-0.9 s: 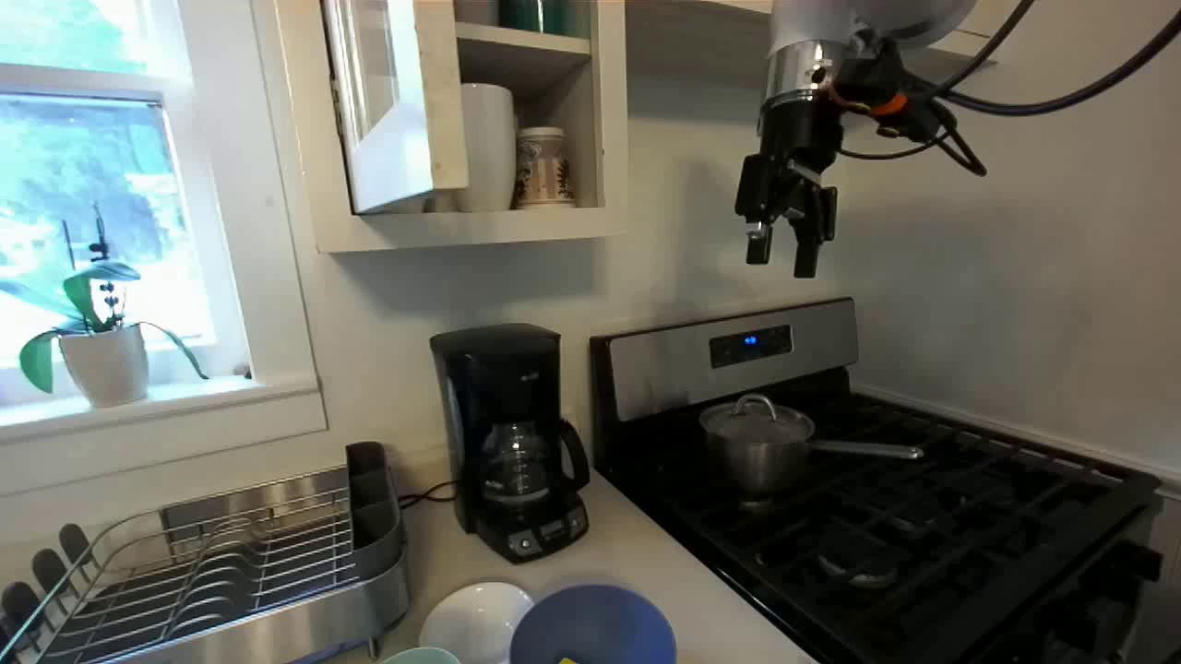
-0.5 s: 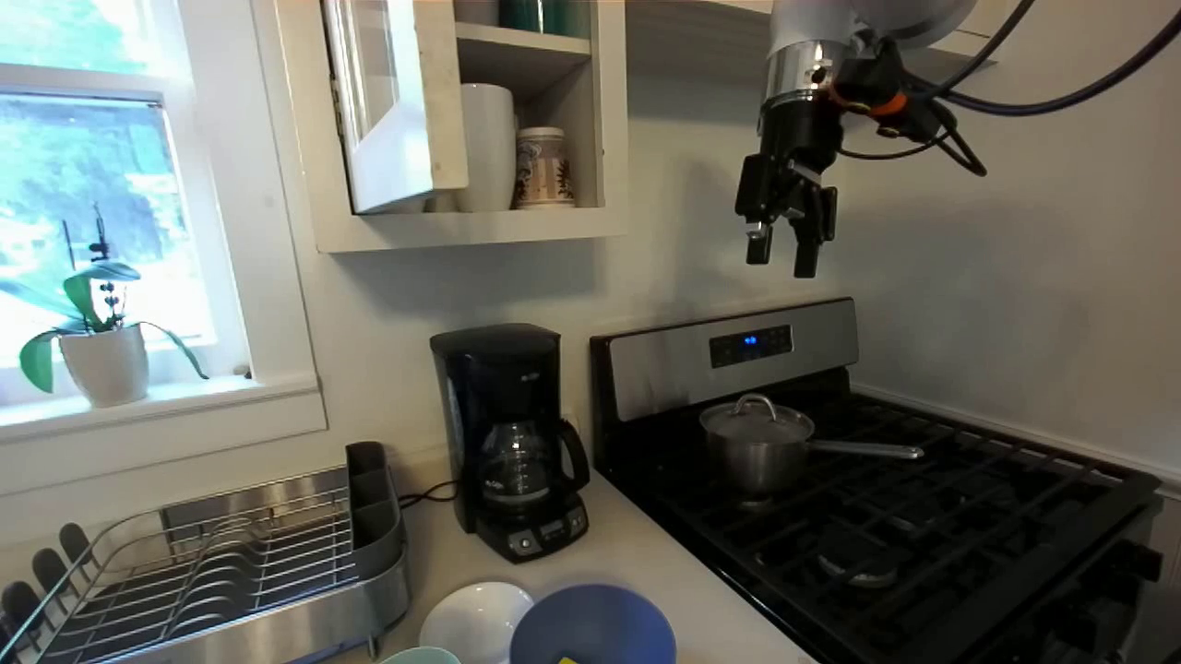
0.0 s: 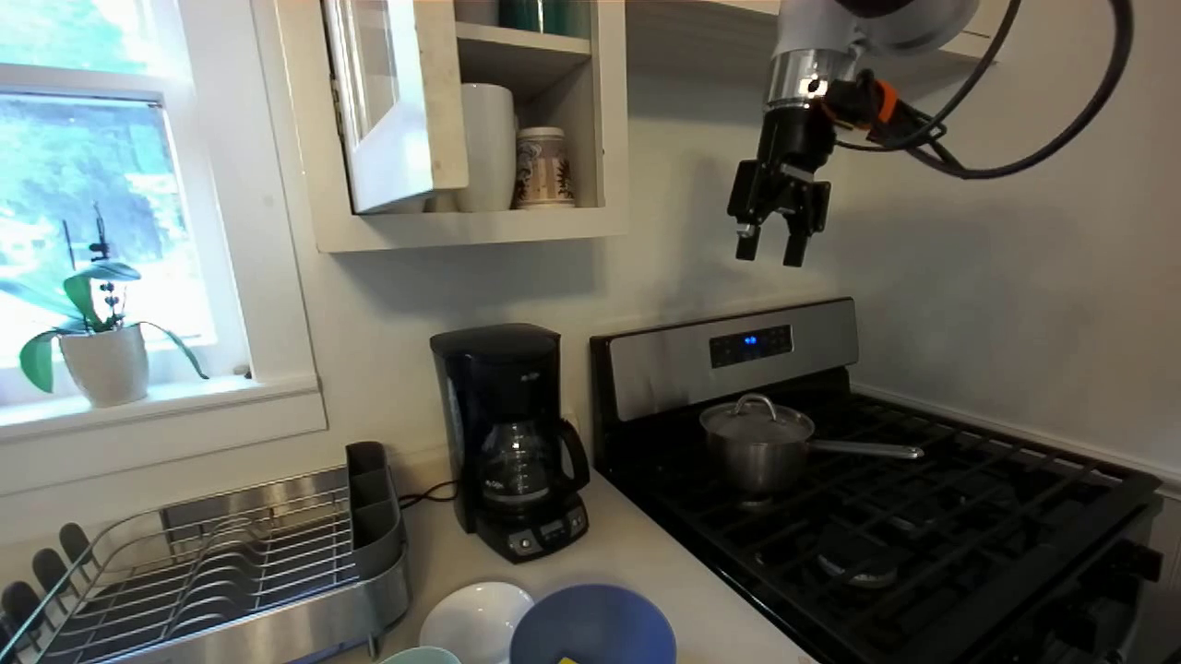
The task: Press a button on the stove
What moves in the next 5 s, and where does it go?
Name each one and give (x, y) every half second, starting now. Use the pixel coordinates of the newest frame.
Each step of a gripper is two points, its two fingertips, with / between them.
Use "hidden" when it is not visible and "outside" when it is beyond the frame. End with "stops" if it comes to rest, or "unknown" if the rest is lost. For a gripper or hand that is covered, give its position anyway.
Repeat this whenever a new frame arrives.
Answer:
gripper: (791, 266)/(747, 260) (821, 251)/(778, 253) (873, 233)/(835, 239) (896, 256)/(859, 263) (885, 286)/(847, 293) (884, 285)/(846, 292) (871, 302)/(836, 309) (837, 311)/(823, 314) (815, 325)/(815, 325) (799, 334)/(799, 334) (787, 332)/(787, 332)

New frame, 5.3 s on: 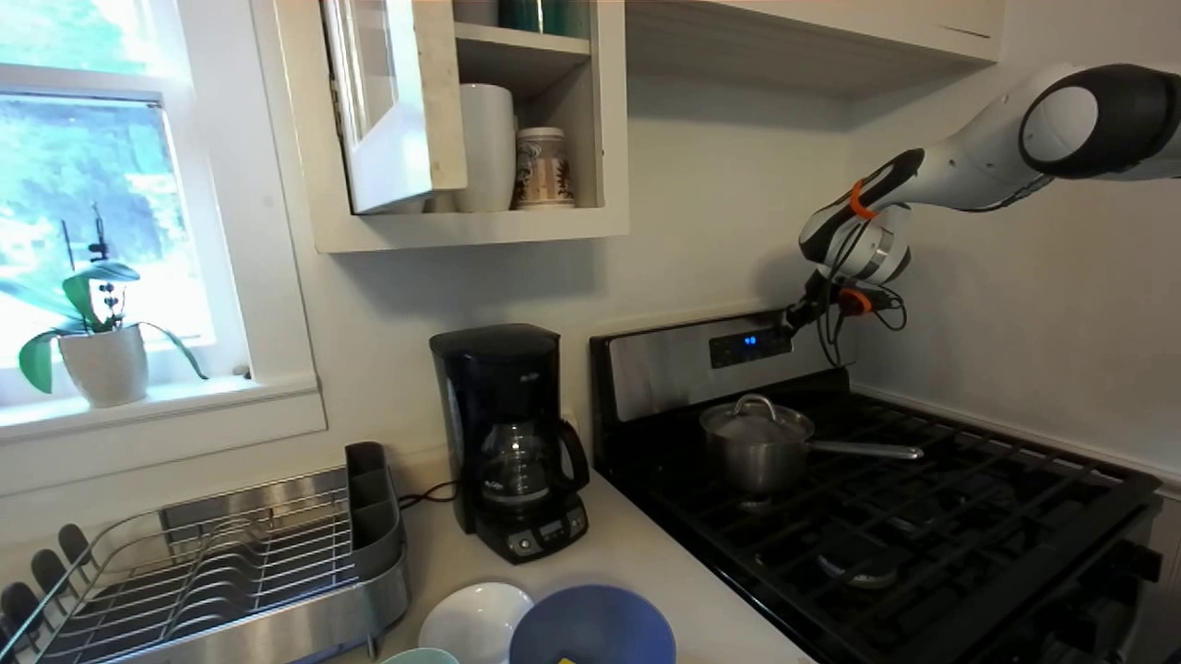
gripper: (789, 336)/(789, 336) (787, 337)/(787, 338) (788, 338)/(788, 338) (789, 336)/(788, 336) (788, 334)/(788, 334) (787, 334)/(787, 334) (786, 333)/(786, 333) (786, 333)/(786, 334) (809, 329)/(808, 329) (854, 330)/(853, 330) (889, 335)/(883, 336)

